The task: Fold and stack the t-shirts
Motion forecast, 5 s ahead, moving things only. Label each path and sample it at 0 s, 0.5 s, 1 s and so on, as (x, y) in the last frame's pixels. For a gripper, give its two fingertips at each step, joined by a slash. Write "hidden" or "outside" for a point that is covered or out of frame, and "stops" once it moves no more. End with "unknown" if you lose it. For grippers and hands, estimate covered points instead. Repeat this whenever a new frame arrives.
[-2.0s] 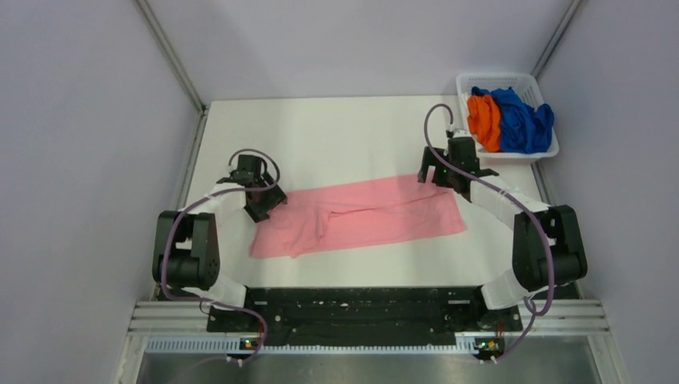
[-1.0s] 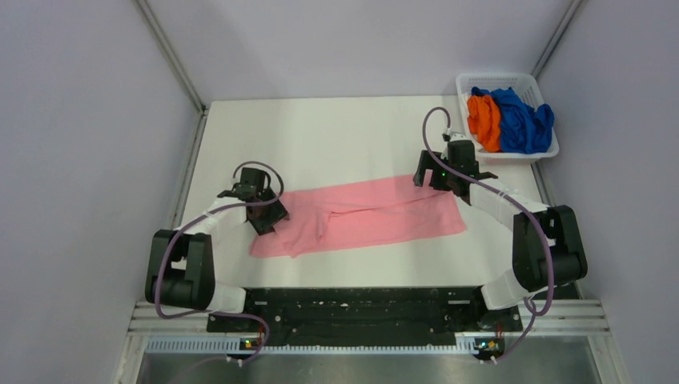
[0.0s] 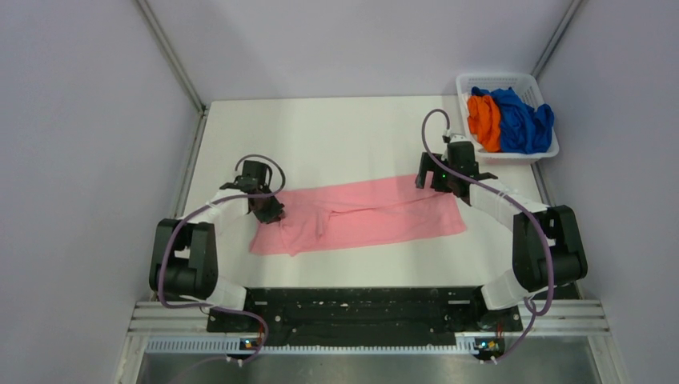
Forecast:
pink t-shirt: (358, 215) (358, 215) (354, 215) (352, 210) (355, 199) (357, 188) (353, 181) (342, 185) stops
robot's left gripper: (281, 218)/(283, 216) (277, 213)/(277, 213) (266, 191)/(266, 191) (250, 201)/(269, 188) (285, 186)/(307, 171) (301, 191)/(319, 172) (333, 119)/(344, 101) (312, 113)/(331, 97) (315, 236)/(336, 227) (324, 266)/(334, 262) (333, 260)/(333, 260)
robot's right gripper: (417, 181)/(444, 184) (418, 180)/(445, 184) (420, 181)/(447, 184) (421, 182)/(449, 185) (394, 174)/(421, 173) (390, 184)/(415, 185) (368, 246)/(386, 232) (381, 186)/(404, 186) (388, 231)/(405, 233) (390, 247)/(400, 246) (393, 250)/(394, 250)

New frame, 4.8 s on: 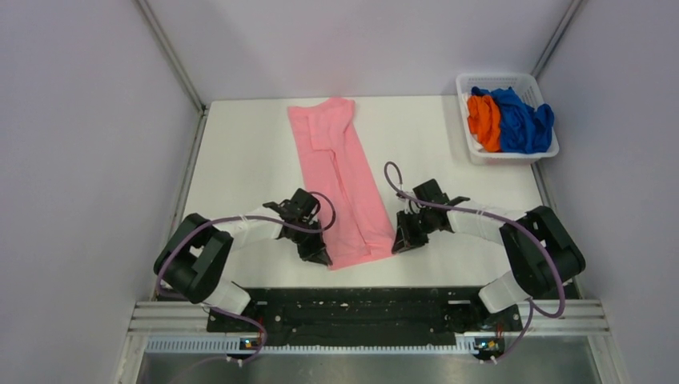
pink t-shirt: (342, 185) (336, 172) (332, 155) (332, 153) (332, 153) (332, 153) (332, 153) (338, 167) (345, 187) (346, 180) (346, 172)
robot's left gripper: (331, 263)/(331, 263) (334, 235)/(334, 235) (315, 177)/(315, 177) (304, 163)/(308, 158) (283, 177)/(301, 158) (312, 213)/(325, 203) (310, 207)/(318, 200) (311, 220)/(311, 220) (311, 212)/(311, 212) (308, 162)/(308, 162) (311, 142)/(311, 142)
robot's right gripper: (393, 251)/(394, 251) (385, 224)/(385, 224) (359, 163)/(360, 163) (355, 149)/(356, 149) (355, 154)/(376, 153) (369, 179)/(383, 179) (368, 188)/(377, 188) (378, 212)/(378, 212) (388, 216)/(388, 216) (385, 161)/(385, 161) (380, 138)/(380, 138)

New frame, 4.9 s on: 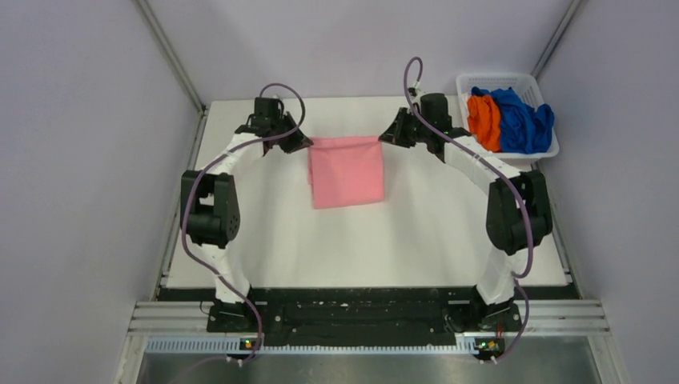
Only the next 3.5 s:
pink t-shirt: (346, 172) (345, 171) (346, 169) (319, 159) (274, 143) (233, 130) stops
robot's left gripper: (310, 143)/(310, 143) (298, 147)/(317, 132) (302, 169)/(323, 158) (308, 157)/(308, 157) (242, 121)/(242, 121) (206, 115)/(206, 115) (194, 109)/(218, 97) (263, 142)/(285, 130)
robot's right gripper: (380, 138)/(381, 138) (369, 129)/(386, 134) (389, 125)/(413, 128) (412, 136)/(437, 140) (428, 131)/(457, 134) (437, 139)/(468, 144) (449, 158)/(479, 167) (458, 175)/(487, 188)

